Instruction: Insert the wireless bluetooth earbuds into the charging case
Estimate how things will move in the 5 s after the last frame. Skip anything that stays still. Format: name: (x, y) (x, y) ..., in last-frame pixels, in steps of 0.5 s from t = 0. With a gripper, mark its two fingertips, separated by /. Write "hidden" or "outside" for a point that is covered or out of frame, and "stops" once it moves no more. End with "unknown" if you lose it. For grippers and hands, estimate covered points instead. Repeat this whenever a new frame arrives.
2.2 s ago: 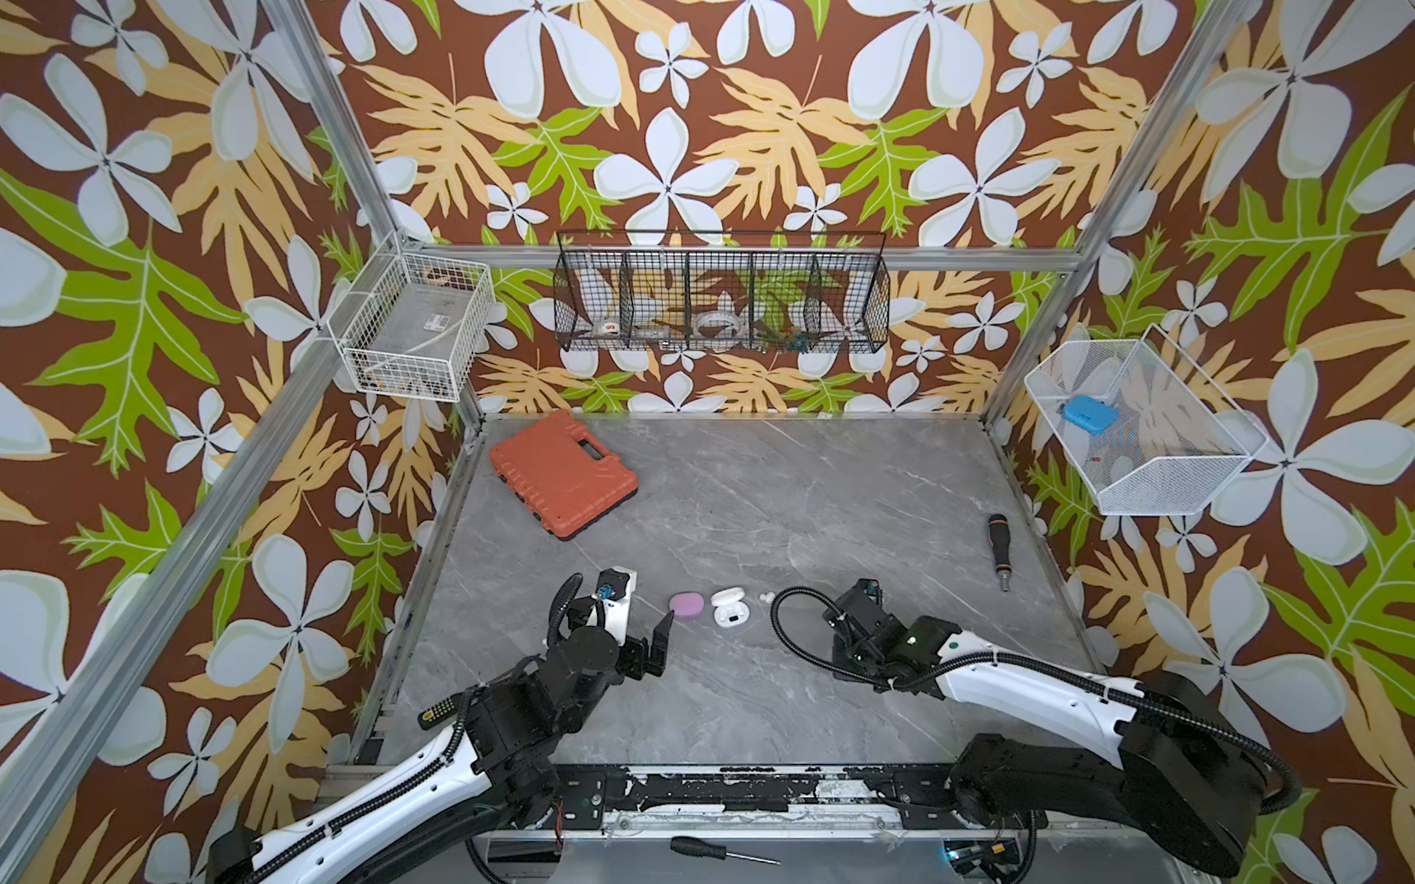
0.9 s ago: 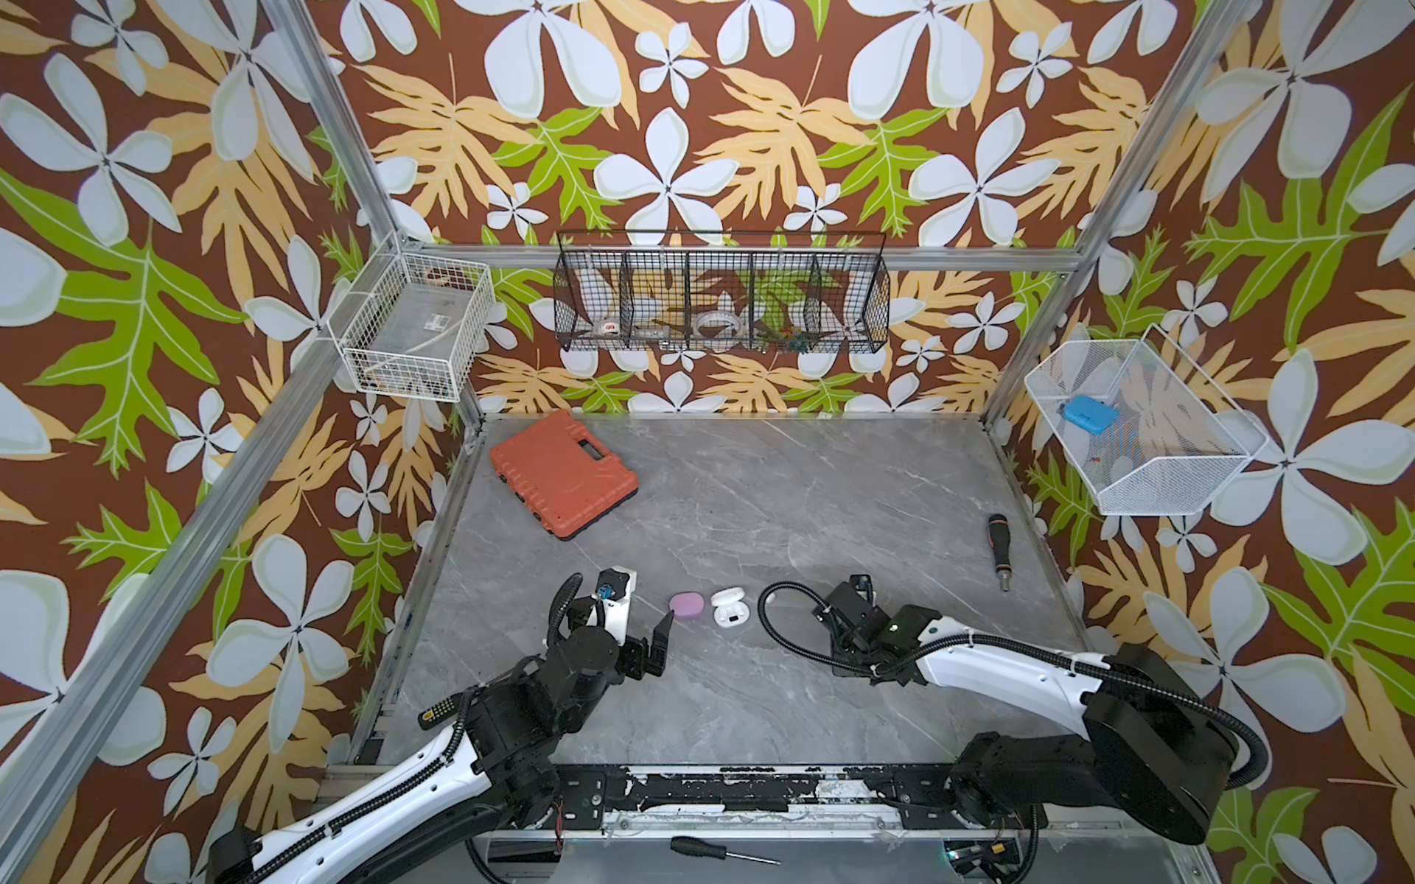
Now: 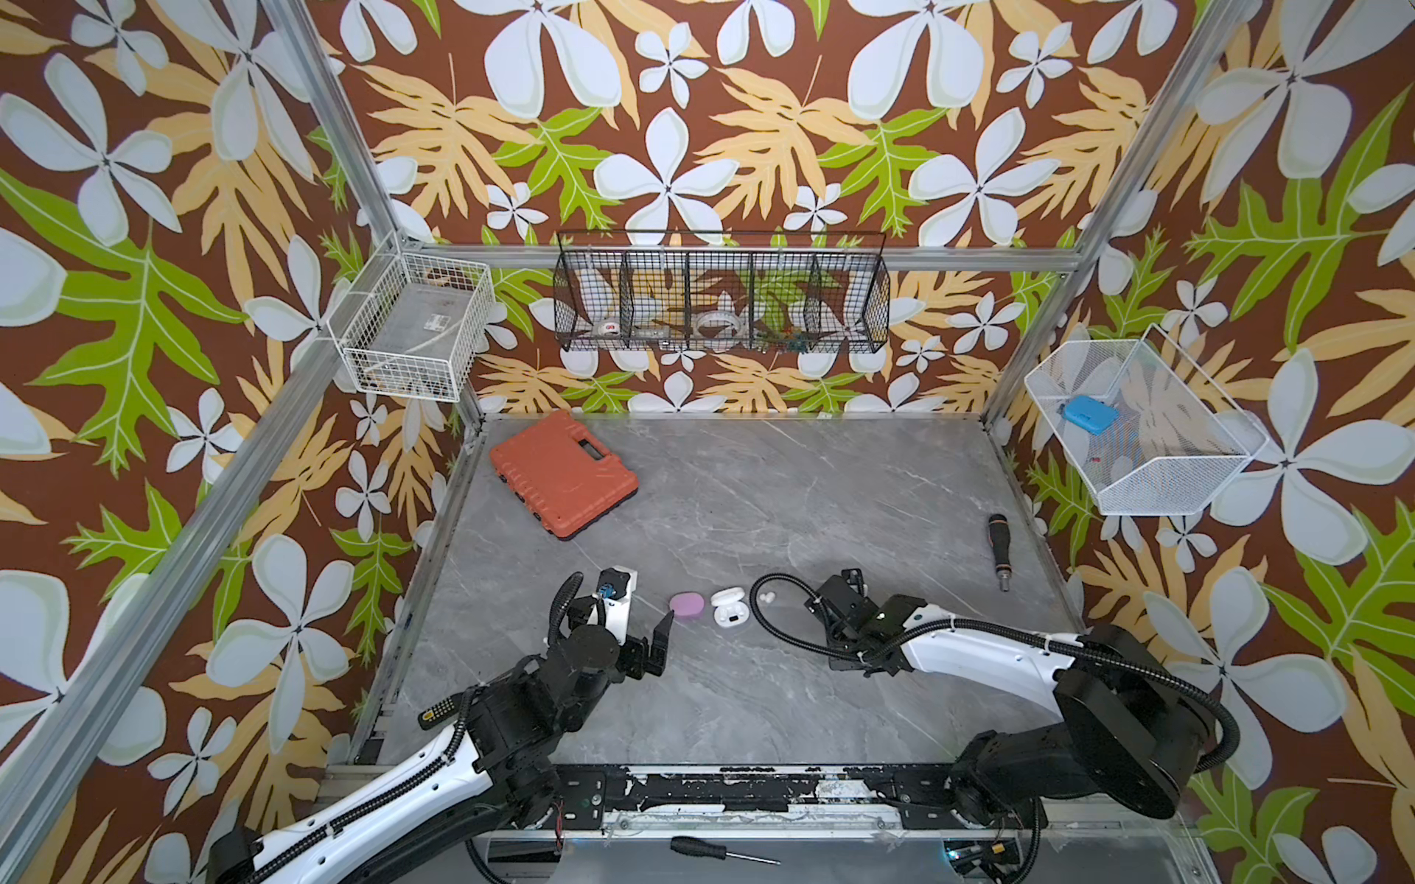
robot's right gripper: (848, 649)/(861, 649) (848, 643)/(859, 642) (846, 644)/(857, 644) (845, 644)/(856, 644) (845, 645)/(854, 645) (840, 649)/(849, 649) (829, 649)/(838, 649) (805, 636)/(813, 635) (794, 638)/(817, 633) (804, 659)/(823, 654) (803, 658)/(819, 652)

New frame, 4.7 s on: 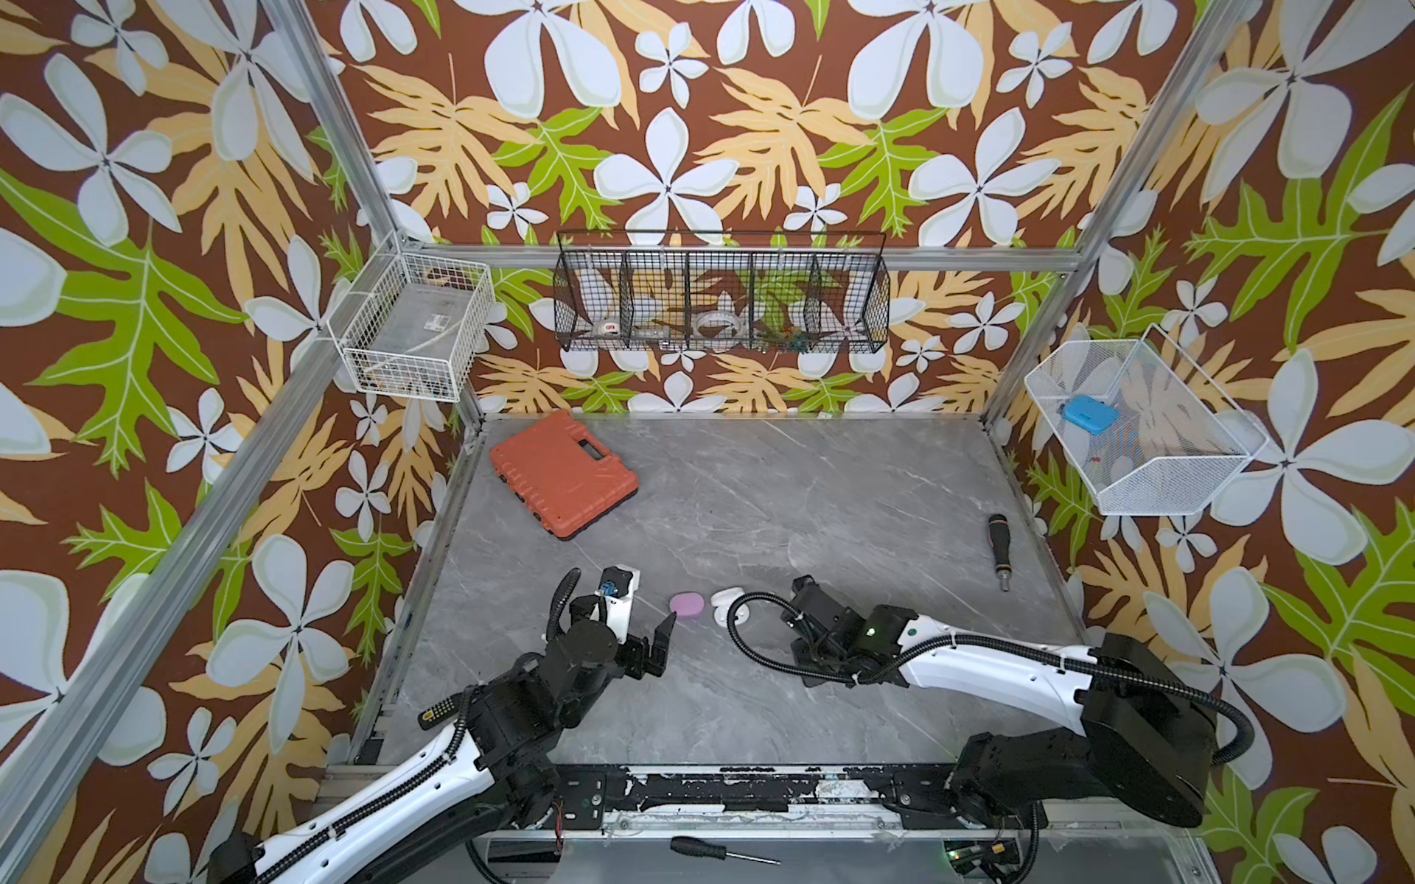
robot's right gripper: (803, 659)/(820, 653) (805, 658)/(819, 653) (806, 659)/(818, 654) (807, 658)/(817, 653) (809, 655)/(817, 651) (810, 650)/(818, 646) (811, 646)/(820, 642) (812, 649)/(819, 645) (804, 654)/(812, 651) (787, 646)/(795, 643) (762, 633)/(770, 630)

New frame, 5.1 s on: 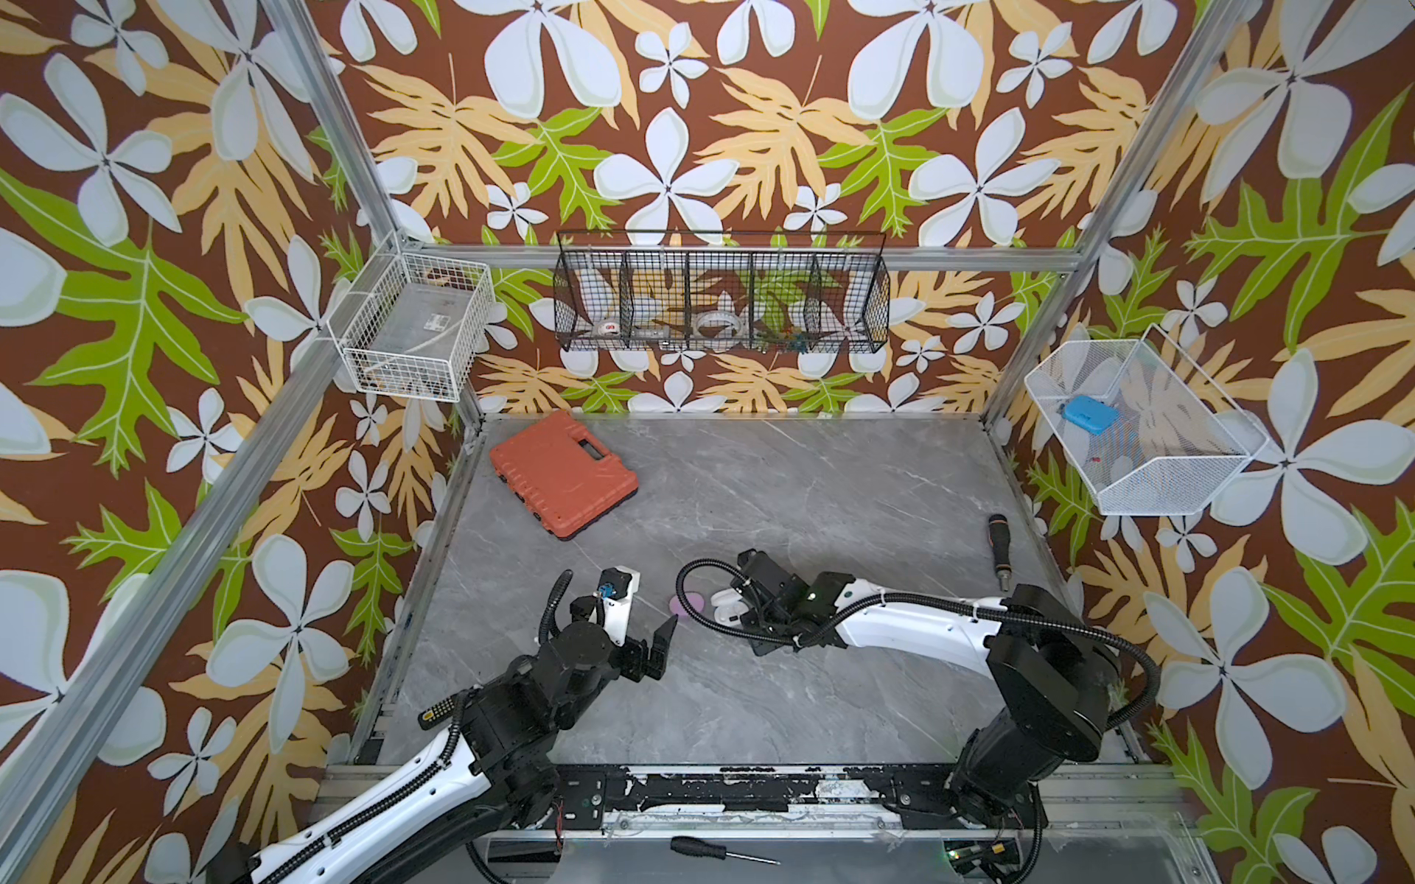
robot's right gripper: (756, 628)/(764, 625) (735, 615)/(742, 611) (733, 612)/(740, 609) (732, 612)/(738, 608) (732, 613)/(740, 609) (734, 616)/(745, 610) (735, 615)/(749, 609) (742, 634)/(761, 626) (729, 651)/(748, 644) (718, 648)/(737, 641) (711, 644)/(730, 637)

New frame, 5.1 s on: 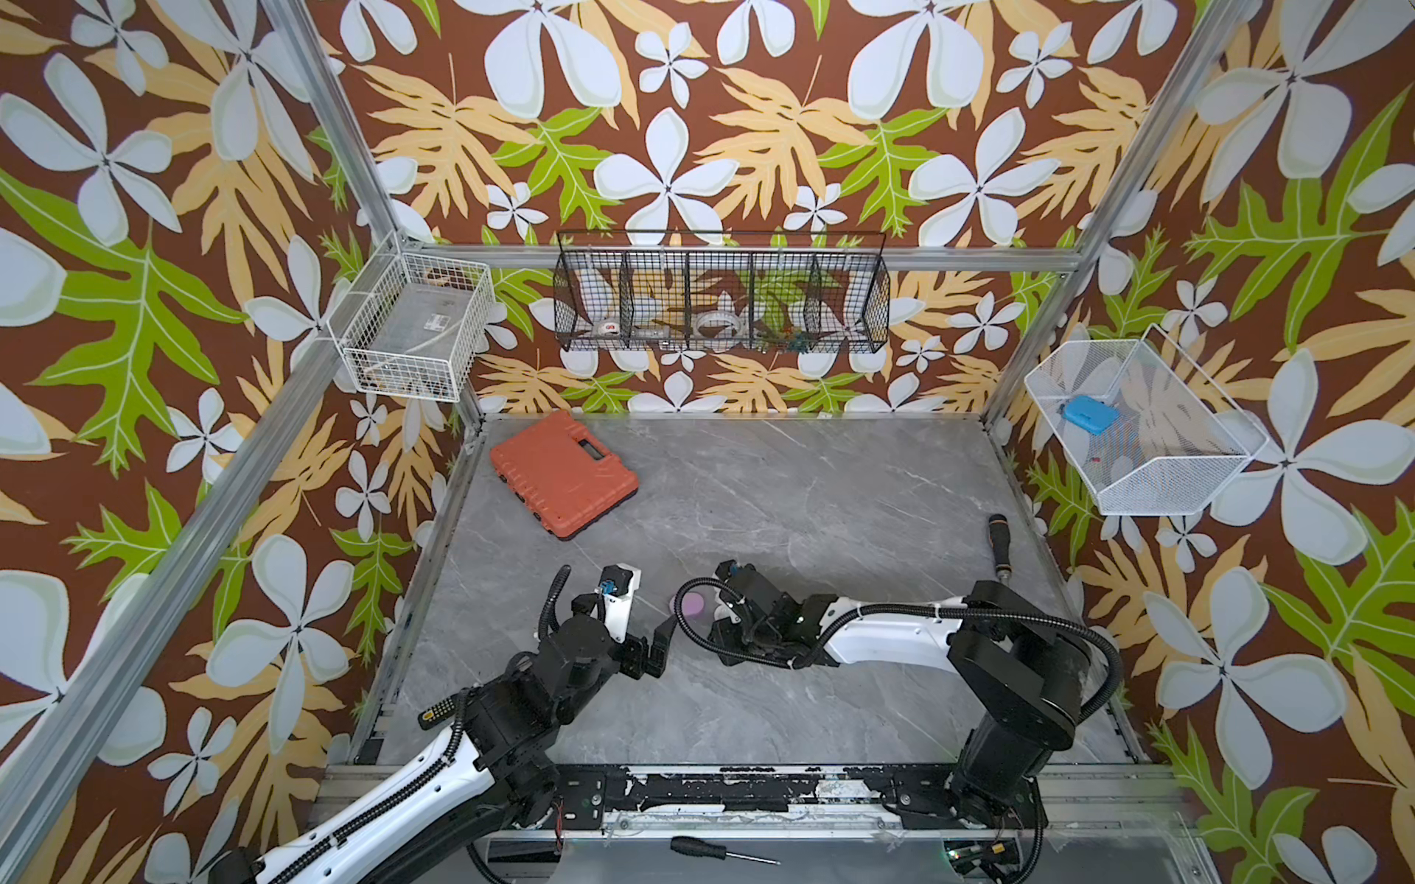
robot's right gripper: (709, 642)/(728, 636) (728, 621)/(748, 615) (770, 606)/(789, 609) (774, 594)/(792, 601) (778, 593)/(794, 599) (775, 594)/(789, 600) (768, 593)/(782, 598) (765, 591)/(778, 596) stops

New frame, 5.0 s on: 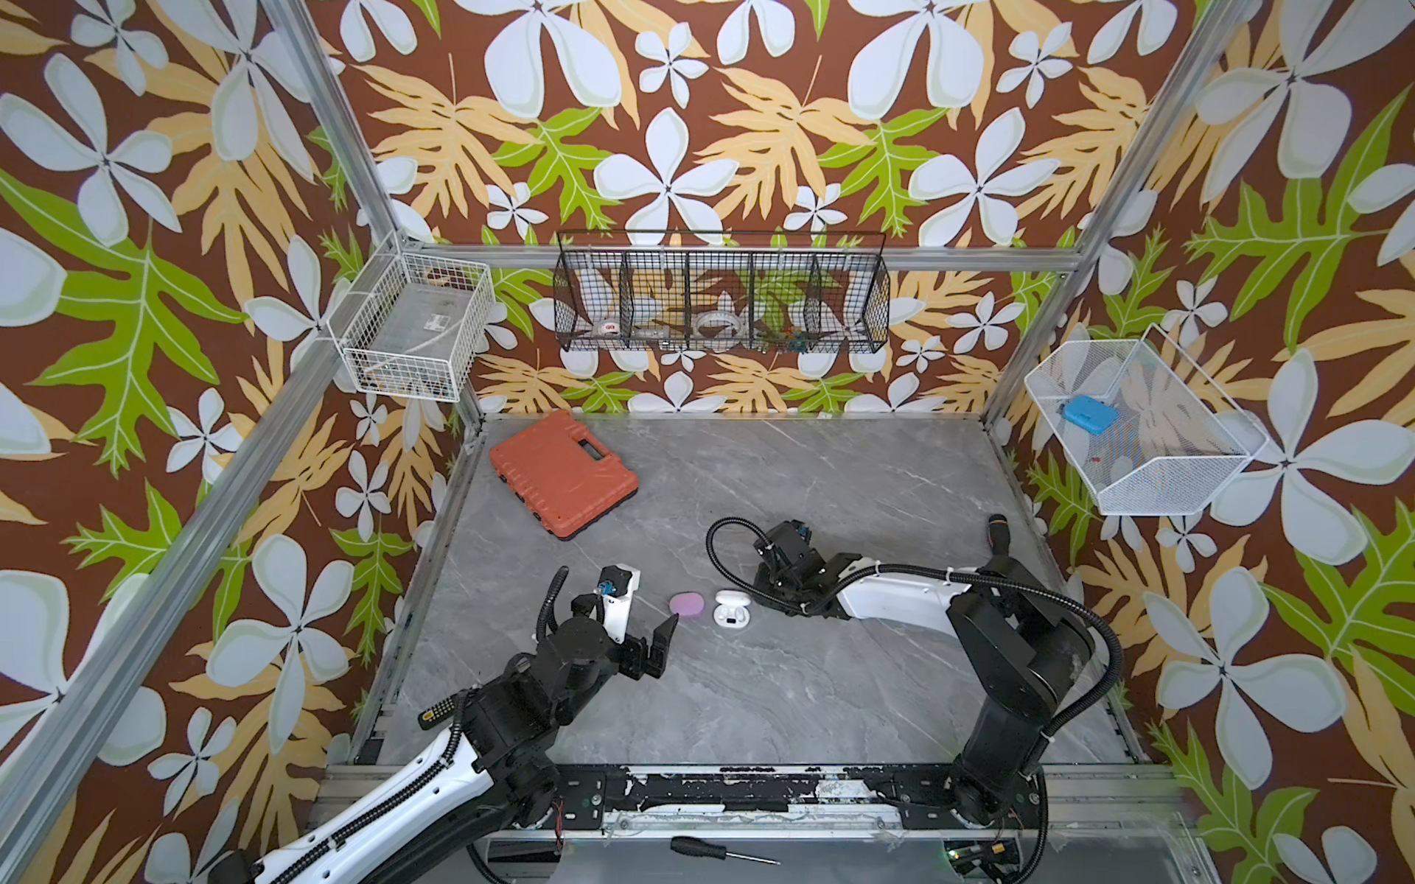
robot's right gripper: (760, 589)/(771, 593) (759, 588)/(770, 592) (761, 587)/(770, 590) (766, 591)/(774, 593) (776, 605)/(784, 607) (773, 617)/(781, 619) (770, 635)/(779, 637) (770, 645)/(778, 647) (754, 631)/(763, 633) (733, 615)/(741, 616) (722, 607)/(730, 609)

